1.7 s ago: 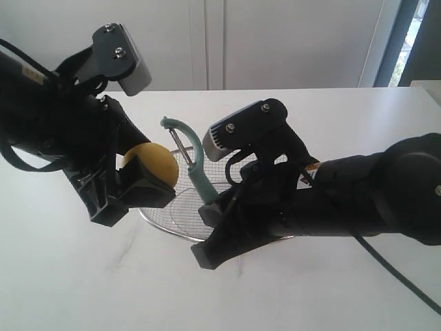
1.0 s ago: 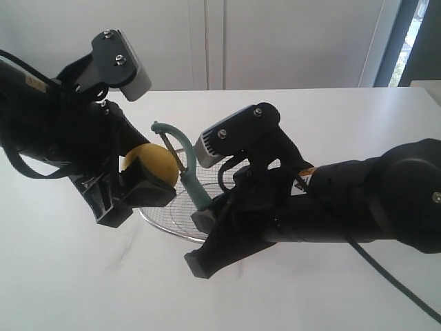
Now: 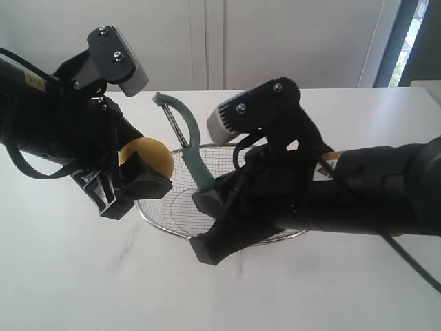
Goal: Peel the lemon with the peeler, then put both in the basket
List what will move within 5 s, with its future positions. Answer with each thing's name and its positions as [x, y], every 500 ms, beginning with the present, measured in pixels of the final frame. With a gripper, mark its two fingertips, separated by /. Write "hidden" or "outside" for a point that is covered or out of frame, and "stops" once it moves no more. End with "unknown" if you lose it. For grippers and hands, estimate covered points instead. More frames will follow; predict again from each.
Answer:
teal peeler: [191, 157] [250, 125] [247, 149] [207, 176] [196, 181] [196, 185] [192, 184] [192, 175] [221, 139] [230, 131] [212, 151]
robot's right gripper: [195, 204]/[213, 191] [246, 162]/[265, 148] [255, 206]/[271, 197] [212, 215]/[228, 204] [202, 223]/[218, 211] [201, 228]/[218, 216] [200, 226]/[217, 215] [195, 220]/[213, 208] [207, 200]/[226, 185] [294, 163]/[314, 152] [233, 207]/[250, 197]

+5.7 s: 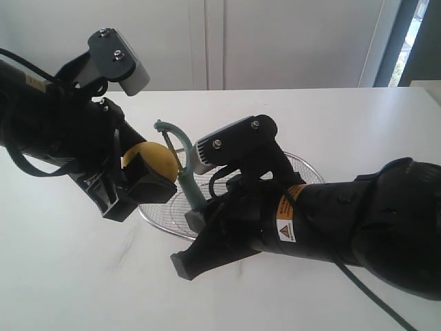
teal peeler: [187, 179] [188, 174] [261, 145] [334, 115] [373, 99] [306, 138] [254, 179] [214, 192] [198, 190] [193, 192] [191, 184]
robot's right gripper: [189, 222]/[206, 210] [189, 217]/[207, 205] [202, 207]/[221, 195] [277, 165]/[298, 150] [393, 132]/[420, 120] [294, 162]/[313, 155] [247, 209]/[263, 200] [213, 223]/[227, 213] [199, 224]/[214, 214] [193, 228]/[207, 218] [191, 221]/[206, 211]

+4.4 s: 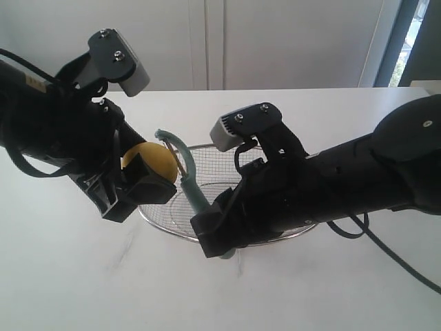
teal peeler: [193, 194] [191, 186] [211, 173] [267, 153] [288, 141] [286, 133] [285, 126] [266, 161] [264, 181] [264, 193] [263, 195]
robot's left gripper: [144, 156]/[171, 193] [144, 156]/[171, 193] [144, 156]/[171, 193] [144, 155]/[171, 193] [143, 160]/[170, 198] [143, 164]/[168, 202] stops
robot's right gripper: [193, 228]/[208, 218] [192, 222]/[207, 211] [187, 216]/[203, 203] [247, 214]/[263, 198] [333, 166]/[353, 151] [327, 132]/[348, 121] [285, 154]/[302, 145] [265, 184]/[279, 177] [263, 203]/[276, 196] [263, 215]/[276, 209] [262, 213]/[276, 207]

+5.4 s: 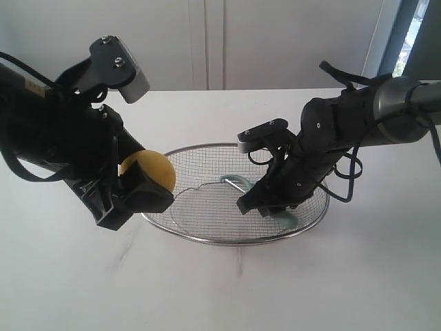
yellow lemon: [148, 174] [148, 174] [148, 174] [152, 161] [198, 127] [214, 165] [211, 185] [210, 197] [212, 198] [218, 202] [219, 202]
robot's left gripper: [143, 164]/[169, 202] [143, 164]/[169, 202] [143, 164]/[169, 202] [145, 152]/[173, 189] [185, 122]/[215, 149] [204, 161]/[231, 183] [203, 185]/[229, 207] [203, 194]/[228, 215] [201, 192]/[231, 217] [202, 174]/[235, 201] [198, 120]/[212, 129]
robot's right gripper: [259, 213]/[277, 205] [258, 181]/[277, 172] [299, 154]/[301, 153] [401, 196]/[401, 196] [417, 181]/[417, 181] [412, 186]/[412, 186] [412, 186]/[412, 186] [411, 185]/[411, 185] [411, 184]/[411, 184] [411, 184]/[411, 184] [409, 179]/[409, 179]

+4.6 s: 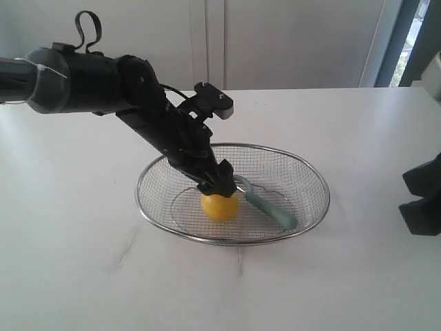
robot's left gripper: [202, 166]/[236, 193] [189, 110]/[191, 112] [167, 83]/[169, 85] [166, 83]/[168, 85] outside/[100, 1] [22, 93]/[25, 94] outside outside outside outside outside
robot's right gripper: [411, 184]/[411, 184] [407, 176]/[407, 175] [402, 163]/[402, 163] stops

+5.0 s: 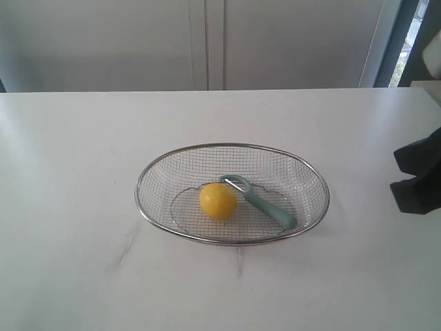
robot's right gripper: [401, 162]/[401, 162] [401, 162]/[401, 162] [401, 162]/[401, 162] [398, 157]/[398, 157] outside outside outside outside outside outside outside

